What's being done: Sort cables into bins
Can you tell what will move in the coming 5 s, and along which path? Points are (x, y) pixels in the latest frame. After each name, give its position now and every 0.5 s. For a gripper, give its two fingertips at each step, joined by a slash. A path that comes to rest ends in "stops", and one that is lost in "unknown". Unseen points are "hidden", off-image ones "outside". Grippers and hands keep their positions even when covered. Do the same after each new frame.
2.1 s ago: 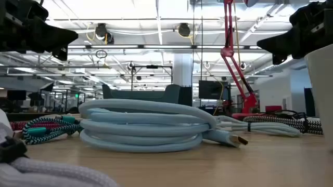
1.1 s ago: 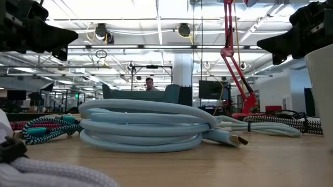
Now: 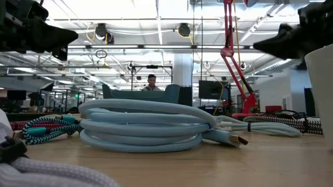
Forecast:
robot's left gripper: (76, 35)/(75, 34) (86, 36)/(85, 35) outside outside outside (92, 2)/outside (81, 37)/(82, 36) (88, 37)/(88, 35) (89, 33)/(89, 31) (85, 29)/(86, 27) (83, 27)/(84, 24)
robot's right gripper: (256, 50)/(256, 50) outside (274, 13)/(274, 13) (272, 18)/(272, 18) (265, 10)/(265, 10) outside (215, 32)/(215, 32) (213, 72)/(217, 78) (201, 87)/(206, 89) (204, 113)/(208, 111) (201, 121)/(206, 119)

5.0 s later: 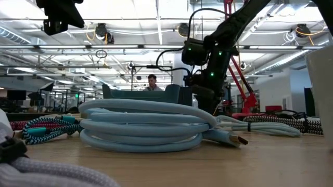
light blue coiled cable: hidden hidden hidden hidden hidden hidden hidden hidden (193, 75) (173, 41) (153, 51)
robot's left gripper: (83, 27)/(84, 24) (82, 25)/(82, 23) (84, 23)/(84, 21) (86, 21)/(86, 18) (86, 19)/(87, 17) (84, 17)/(84, 14) (85, 17)/(85, 14) (87, 17)/(87, 15) (91, 15)/(91, 13) (85, 35)/(86, 33) (86, 35)/(87, 33)
robot's right gripper: (201, 121)/(206, 119) (198, 124)/(202, 123) (207, 131)/(208, 130) (215, 137)/(216, 137) (216, 141)/(220, 139) (220, 143)/(221, 142) (221, 140)/(222, 140) (220, 111)/(220, 111) (191, 69)/(191, 69) (183, 43)/(183, 43) (167, 57)/(167, 57)

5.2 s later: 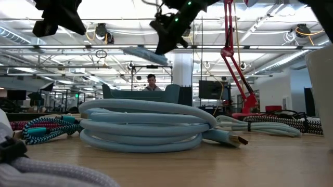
light blue coiled cable: (145, 55) (146, 71) (147, 86) (147, 96) (149, 99) hidden hidden hidden hidden hidden hidden
robot's left gripper: (85, 34)/(86, 32) (82, 30)/(83, 28) (79, 28)/(80, 26) (79, 28)/(80, 26) (79, 28)/(80, 26) (79, 28)/(80, 26) (79, 28)/(80, 26) (88, 18)/(89, 16) stops
robot's right gripper: (158, 56)/(158, 56) (157, 78)/(157, 78) (158, 77)/(158, 77) (157, 87)/(157, 87) (163, 99)/(164, 99) (162, 101)/(164, 101) (156, 87)/(160, 86) (153, 19)/(156, 22) outside outside outside

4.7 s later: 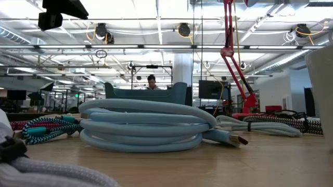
red braided cable: (37, 126) (37, 126) (37, 126) (37, 126) (37, 126) (37, 126) (37, 126) (47, 115) (58, 102) (70, 88) hidden
robot's left gripper: (88, 18)/(88, 16) (88, 18)/(88, 15) (88, 29)/(89, 27) (76, 44)/(77, 41) (81, 38)/(81, 36) (47, 55)/(47, 53) outside outside outside (52, 97)/(54, 96) outside
robot's right gripper: outside (257, 11)/(256, 12) (277, 52)/(276, 52) (307, 87)/(307, 88) (302, 96)/(300, 99) (303, 96)/(299, 99) (294, 95)/(291, 99) (274, 90)/(272, 94) (246, 73)/(246, 81) (209, 25)/(211, 41) outside

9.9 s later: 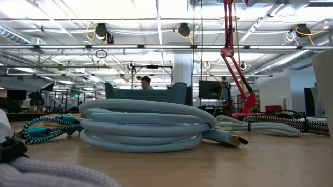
robot's left gripper: outside outside outside outside outside outside outside outside (102, 44)/(106, 41) (73, 74)/(76, 73) (70, 89)/(72, 88)
robot's right gripper: outside outside outside outside outside outside outside (190, 2)/(191, 8) (197, 40)/(198, 45) (199, 35)/(200, 40) (197, 34)/(199, 40)

